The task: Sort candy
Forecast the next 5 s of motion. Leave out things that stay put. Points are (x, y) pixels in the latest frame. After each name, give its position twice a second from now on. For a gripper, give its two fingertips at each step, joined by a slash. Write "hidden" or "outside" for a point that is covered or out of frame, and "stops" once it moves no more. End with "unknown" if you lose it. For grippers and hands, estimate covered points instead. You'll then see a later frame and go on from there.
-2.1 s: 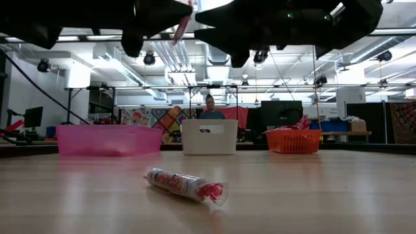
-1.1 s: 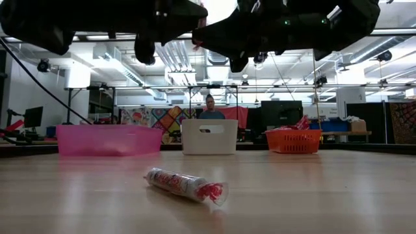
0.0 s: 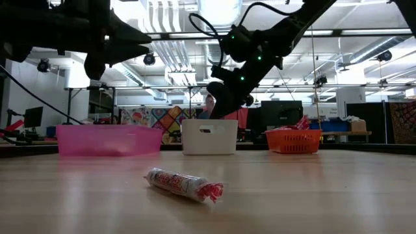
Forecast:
robot's left gripper: (147, 49)/(150, 41) (150, 56)/(152, 48) (161, 56)/(163, 48) (171, 53)/(174, 45) (173, 48)/(176, 40) (173, 50)/(176, 42) (173, 51)/(176, 43) (173, 49)/(176, 42) (175, 47)/(177, 39) (179, 30)/(178, 19) outside
robot's right gripper: (212, 118)/(215, 118) (210, 108)/(217, 110) (253, 87)/(254, 94) outside/(404, 103) outside outside outside outside outside outside outside

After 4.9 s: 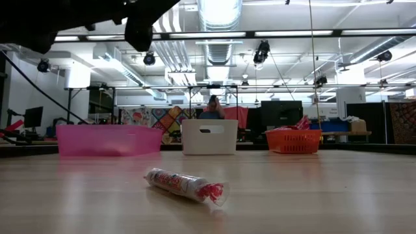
yellow candy packet: hidden hidden hidden hidden hidden hidden (115, 135) (117, 141) stops
robot's left gripper: outside outside outside outside (195, 35)/(195, 35) (121, 96)/(121, 96) (109, 119)/(111, 119) (116, 111)/(121, 111) (143, 74)/(146, 71) (152, 66)/(155, 61) (154, 69)/(158, 64)
robot's right gripper: outside outside outside outside outside/(225, 3) (231, 18)/(229, 23) (235, 26)/(233, 32) (243, 39)/(241, 47) (293, 51)/(285, 62) (404, 64)/(377, 75) outside

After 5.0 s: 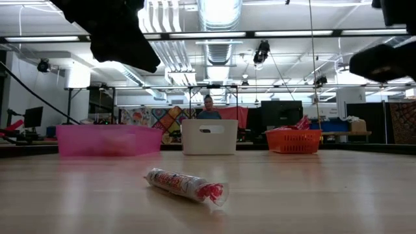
wrapped Smarties candy roll: hidden hidden (292, 78) (245, 80) (208, 101) hidden hidden hidden hidden hidden hidden
wrapped Smarties candy roll: (185, 185) (185, 185) (185, 185) (185, 185) (185, 185) (185, 185) (185, 185) (185, 185) (189, 185) (196, 182) (191, 111)
robot's left gripper: (154, 69)/(158, 64) (154, 69)/(158, 64) (158, 67)/(161, 61) (145, 61)/(145, 53) (139, 59)/(138, 50) (139, 59)/(138, 50) (144, 65)/(143, 57) (176, 111)/(161, 103) (179, 168)/(157, 174) (170, 184)/(167, 185) (168, 122)/(167, 122)
robot's right gripper: outside outside (408, 131)/(406, 131) (235, 70)/(235, 70) (209, 103)/(209, 103) (204, 117)/(206, 116) (216, 78)/(216, 82) (247, 41)/(244, 49) (268, 46)/(263, 54) (269, 42)/(263, 50) (250, 23)/(242, 32)

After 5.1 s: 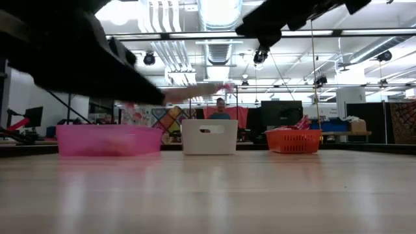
wrapped Smarties candy roll: (189, 94) (182, 41) (180, 20) (183, 19) (183, 24) (182, 31) (188, 55) (211, 107) hidden hidden hidden
robot's left gripper: (167, 103)/(166, 102) (167, 33)/(168, 32) (169, 25)/(169, 24) (174, 23)/(175, 21) (179, 28)/(180, 26) (179, 30)/(181, 29) (169, 31)/(178, 25) (147, 12)/(152, 9) (130, 25)/(132, 26) (129, 37)/(128, 36) (114, 44)/(114, 44)
robot's right gripper: (244, 24)/(238, 32) (216, 1)/(212, 12) (198, 3)/(193, 15) (198, 9)/(193, 21) (195, 11)/(193, 17) (194, 15)/(193, 18) (194, 38)/(194, 41) (209, 103)/(211, 103) (204, 114)/(211, 115) (210, 80)/(212, 83) (259, 62)/(258, 65)

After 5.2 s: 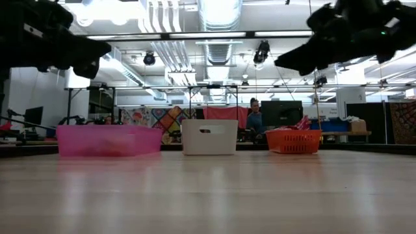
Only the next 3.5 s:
robot's left gripper: (108, 48)/(108, 48) (114, 68)/(114, 68) (116, 80)/(116, 80) (116, 84)/(116, 84) (116, 86)/(116, 86) (116, 88)/(116, 88) stops
robot's right gripper: (275, 59)/(272, 62) (310, 49)/(306, 50) (315, 52)/(312, 55) (327, 65)/(323, 68) (328, 68)/(324, 72) (339, 55)/(333, 58) (334, 57)/(328, 60) (334, 55)/(328, 58)

